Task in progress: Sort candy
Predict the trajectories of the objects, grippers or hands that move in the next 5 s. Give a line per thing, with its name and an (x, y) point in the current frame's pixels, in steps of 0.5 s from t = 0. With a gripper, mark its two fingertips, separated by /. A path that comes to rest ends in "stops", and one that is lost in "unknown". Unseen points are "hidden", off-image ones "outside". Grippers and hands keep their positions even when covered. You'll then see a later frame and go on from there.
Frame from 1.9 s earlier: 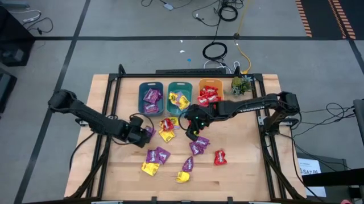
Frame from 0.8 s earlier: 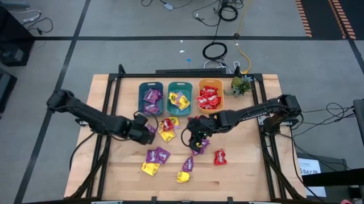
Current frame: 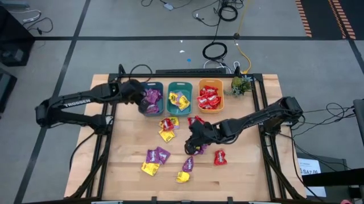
red candy packet: (167, 125) (167, 125) (167, 125) (167, 125) (167, 125) (167, 124) (167, 123) (185, 106) (205, 91) (205, 95) (206, 97)
robot's left gripper: (144, 96)/(144, 96) (142, 92)/(144, 94) (142, 92)/(144, 94) (139, 95)/(141, 97) (138, 97)/(139, 99) (134, 99)/(136, 101) (134, 101)/(136, 103) (134, 101)/(136, 103) (137, 97)/(139, 99) (144, 98)/(145, 100) (142, 105)/(143, 108)
robot's right gripper: (186, 141)/(190, 137) (185, 144)/(189, 141) (185, 145)/(190, 141) (176, 138)/(181, 133) (165, 131)/(169, 126) (167, 125)/(170, 122) (166, 129)/(166, 129) (188, 104)/(188, 104) (211, 92)/(211, 92) (214, 93)/(214, 93) (213, 94)/(217, 92)

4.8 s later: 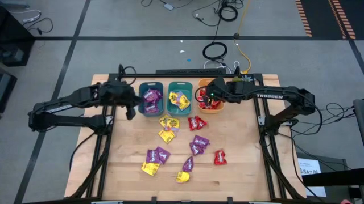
purple candy packet: (201, 142) (201, 142) (201, 142) (201, 142) (201, 142) hidden hidden (199, 141) (178, 115) (152, 91) (151, 96)
robot's left gripper: (143, 99)/(144, 102) (144, 114)/(144, 117) (146, 136)/(145, 140) (151, 141)/(150, 145) stops
robot's right gripper: (214, 93)/(215, 92) (213, 99)/(220, 96) (215, 107)/(222, 102) (214, 113)/(221, 107) (211, 126)/(216, 119) (202, 146)/(204, 139) (201, 146)/(203, 141) (204, 143)/(204, 142) (179, 118)/(179, 118) (152, 95)/(152, 94) (146, 92)/(149, 88)

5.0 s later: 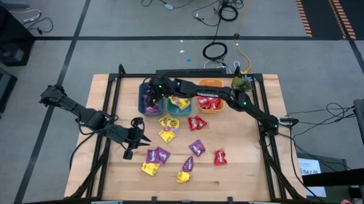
yellow candy packet: (167, 135) (167, 135) (167, 135) (167, 135) hidden hidden hidden hidden (177, 97) stops
robot's right gripper: (146, 92)/(149, 88) (162, 100)/(167, 94) (167, 123)/(169, 115) (160, 136)/(162, 128) (164, 141)/(166, 133) (169, 135)/(169, 135) (165, 129)/(165, 129) (177, 106)/(177, 106) (181, 84)/(181, 84) (183, 95)/(185, 91) (191, 108)/(195, 103)

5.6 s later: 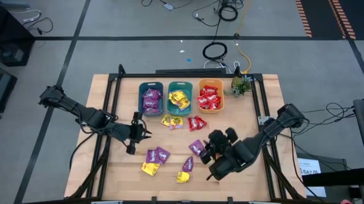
purple candy packet: (152, 156) (152, 156) (152, 156) (152, 156) (152, 156) (153, 156) (154, 155) (153, 154) (152, 150) (152, 120) (154, 100)
robot's left gripper: (152, 133)/(151, 136) (152, 134)/(152, 137) (153, 134)/(153, 137) (150, 123)/(152, 131) (149, 132)/(151, 138) (148, 148)/(151, 155) (155, 150)/(157, 157) (157, 154)/(158, 155) (155, 152)/(155, 153) (152, 124)/(152, 124) (157, 99)/(157, 99)
robot's right gripper: (205, 139)/(209, 135) (203, 158)/(206, 155) (201, 161)/(204, 158) (201, 161)/(204, 158) (203, 162)/(205, 158) (203, 164)/(205, 159) (202, 165)/(203, 160) (204, 169)/(205, 164) (205, 171)/(206, 165) (203, 165)/(204, 160) (200, 160)/(201, 156)

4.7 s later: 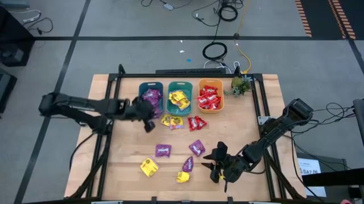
robot's left gripper: (155, 114)/(155, 114) (157, 96)/(157, 97) (156, 94)/(157, 95) (156, 94)/(157, 95) (158, 101)/(158, 102) (160, 122)/(161, 124) (161, 127)/(161, 128) (161, 118)/(162, 123) (162, 118)/(163, 123) (161, 133)/(162, 138) (167, 145)/(167, 151)

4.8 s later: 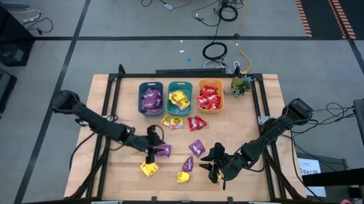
purple candy packet: (163, 151) (163, 151) (165, 151) (164, 152) (162, 146) (155, 122) (153, 105) (153, 102) stops
robot's left gripper: (165, 143)/(165, 150) (167, 146)/(167, 152) (166, 147)/(167, 153) (167, 152)/(167, 152) (166, 147)/(166, 147) (156, 119)/(156, 119) (151, 99)/(151, 99) (149, 96)/(151, 97) (154, 101)/(155, 103) (158, 106)/(159, 108) (158, 124)/(158, 127)
robot's right gripper: (199, 165)/(200, 160) (199, 165)/(200, 160) (198, 165)/(200, 160) (198, 165)/(200, 160) (198, 165)/(200, 160) (198, 162)/(199, 157) (195, 156)/(197, 151) stops

